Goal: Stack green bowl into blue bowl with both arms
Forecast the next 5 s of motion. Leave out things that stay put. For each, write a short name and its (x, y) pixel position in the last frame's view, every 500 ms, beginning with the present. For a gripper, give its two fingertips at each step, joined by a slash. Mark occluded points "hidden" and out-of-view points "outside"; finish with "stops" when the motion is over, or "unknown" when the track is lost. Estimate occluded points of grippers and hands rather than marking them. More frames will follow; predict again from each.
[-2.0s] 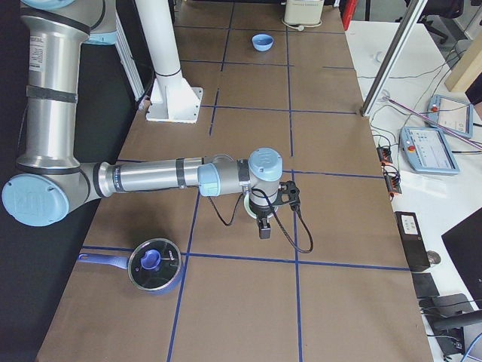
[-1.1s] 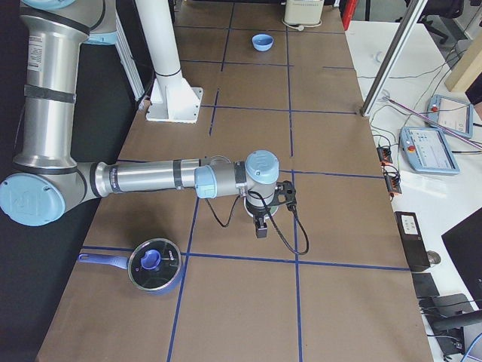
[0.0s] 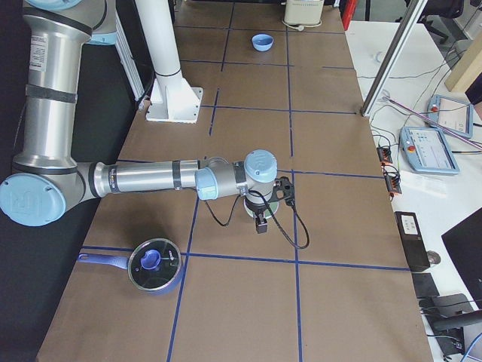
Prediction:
blue bowl: (262, 42) (262, 42) (264, 45) (268, 49) (269, 59) (262, 81) (256, 103) stops
robot's left gripper: (261, 10)/(260, 16) (261, 30)/(261, 36) (262, 39)/(262, 44) (266, 46)/(266, 47) (269, 63)/(269, 63) (260, 93)/(260, 93) (256, 100)/(256, 101) (257, 94)/(257, 99) (257, 80)/(258, 87) (257, 78)/(259, 85) (258, 76)/(259, 83)
robot's right gripper: (253, 205)/(259, 228) (253, 205)/(259, 229) (252, 206)/(258, 230) (252, 206)/(257, 230) (252, 206)/(257, 230) (251, 206)/(257, 229) (251, 204)/(257, 227) (253, 201)/(258, 224) (270, 201)/(272, 223) (268, 210)/(269, 230) (265, 217)/(266, 222)

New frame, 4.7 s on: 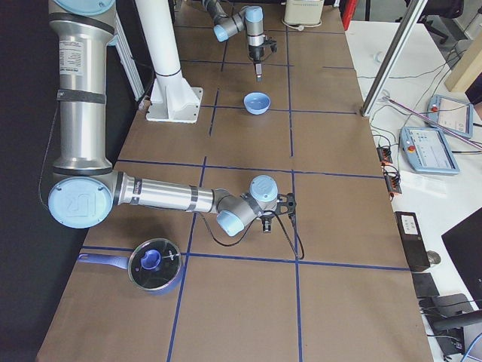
robot's left gripper: (257, 78)/(259, 85) (258, 71)/(260, 77) (258, 47)/(261, 51) (257, 42)/(261, 46) (257, 42)/(261, 46) (257, 42)/(261, 46) (258, 42)/(261, 46) (261, 31)/(260, 37) (266, 8)/(262, 15) outside/(263, 1) outside/(263, 1)
robot's right gripper: (267, 213)/(268, 229) (265, 212)/(265, 214) (268, 150)/(268, 151) (258, 97)/(258, 98) (254, 102)/(253, 102) (253, 106)/(253, 107) (255, 98)/(250, 111) (265, 123)/(259, 140) (269, 170)/(270, 190) (259, 212)/(263, 237) (253, 221)/(259, 248)

